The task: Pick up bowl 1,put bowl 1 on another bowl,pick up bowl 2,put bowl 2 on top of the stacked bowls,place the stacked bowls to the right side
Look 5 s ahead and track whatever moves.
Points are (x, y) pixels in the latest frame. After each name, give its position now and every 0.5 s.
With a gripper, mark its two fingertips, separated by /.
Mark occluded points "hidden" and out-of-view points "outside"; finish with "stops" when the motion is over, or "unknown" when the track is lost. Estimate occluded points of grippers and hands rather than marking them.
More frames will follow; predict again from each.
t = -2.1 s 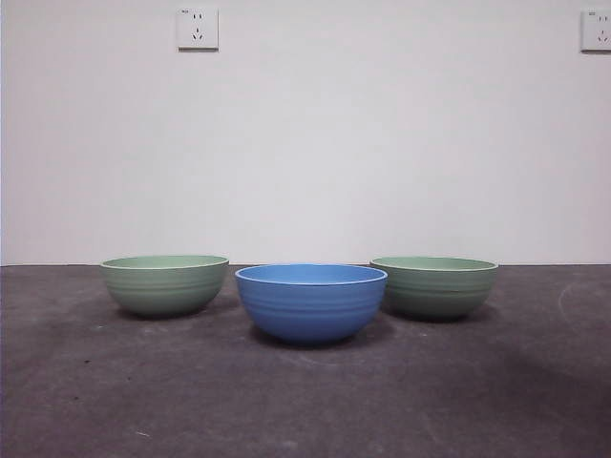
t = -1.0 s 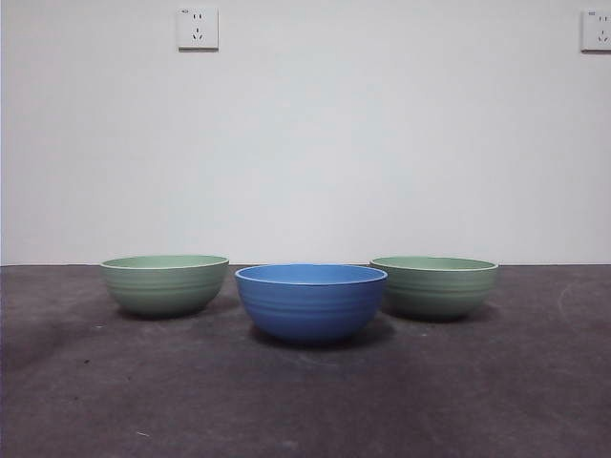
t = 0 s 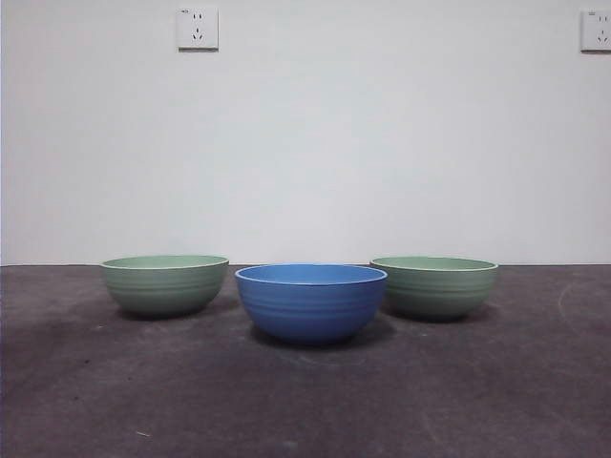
green bowl: (434, 287) (434, 287) (434, 287) (434, 287) (423, 237) (385, 194) (315, 243) (314, 282) stops
left black gripper: outside outside outside outside outside outside outside outside outside (55, 228)/(130, 210) (91, 275)/(142, 268)
right black gripper: outside (586, 29)/(609, 65) (485, 194)/(563, 233) (473, 257)/(511, 276) (470, 227)/(485, 235) (440, 188)/(450, 192) (375, 228)/(389, 230) (364, 263)/(389, 268) outside outside outside

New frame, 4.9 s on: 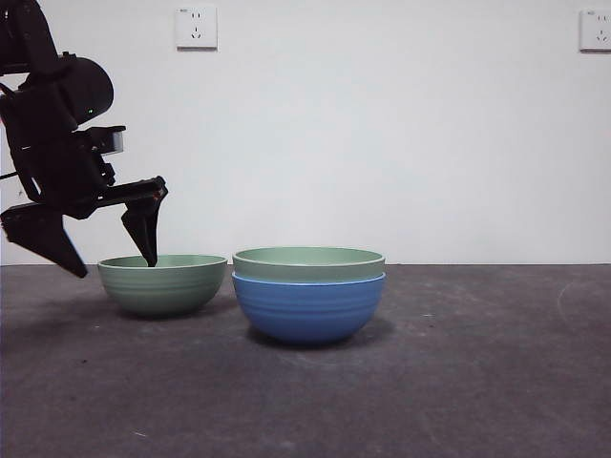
green bowl: (310, 284) (310, 284) (310, 284) (310, 284) (310, 284) (310, 284) (310, 284) (310, 284) (310, 284) (309, 285) (310, 271)
green bowl: (165, 285) (165, 281) (203, 224) (279, 182) (314, 232) (311, 264) (309, 265) (309, 265) (309, 265) (308, 265) (309, 250)
blue bowl: (310, 303) (310, 303) (310, 303) (310, 303) (310, 303) (310, 303) (310, 303) (310, 303) (310, 303) (309, 304) (310, 291)
left black gripper: (84, 276)/(153, 266) (107, 272)/(117, 273) (142, 217)/(153, 215) (214, 173)/(226, 169) (250, 214)/(263, 212) (244, 243)/(274, 239) (229, 206)/(279, 197) (207, 120)/(255, 101) (168, 7)/(220, 0) outside outside
right black gripper: outside outside outside outside outside outside outside outside (382, 141)/(469, 179) (343, 272)/(406, 305) (362, 263)/(385, 277)

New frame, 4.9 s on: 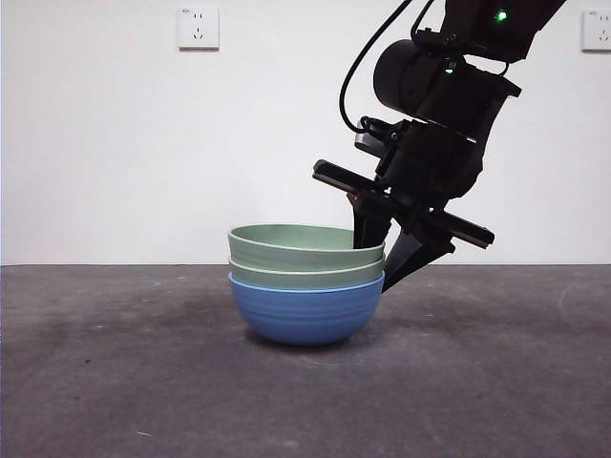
green bowl: (306, 285) (319, 236) (469, 220) (484, 275) (490, 277) stops
green bowl: (305, 263) (319, 216) (468, 201) (483, 257) (490, 260) stops
blue bowl: (306, 304) (319, 257) (469, 239) (485, 293) (490, 296) stops
right black gripper: (358, 277)/(382, 292) (372, 229)/(394, 241) (518, 210)/(542, 220) (533, 264)/(556, 276) (528, 248)/(564, 276) (570, 125)/(590, 157) (603, 27)/(609, 62) outside outside outside outside

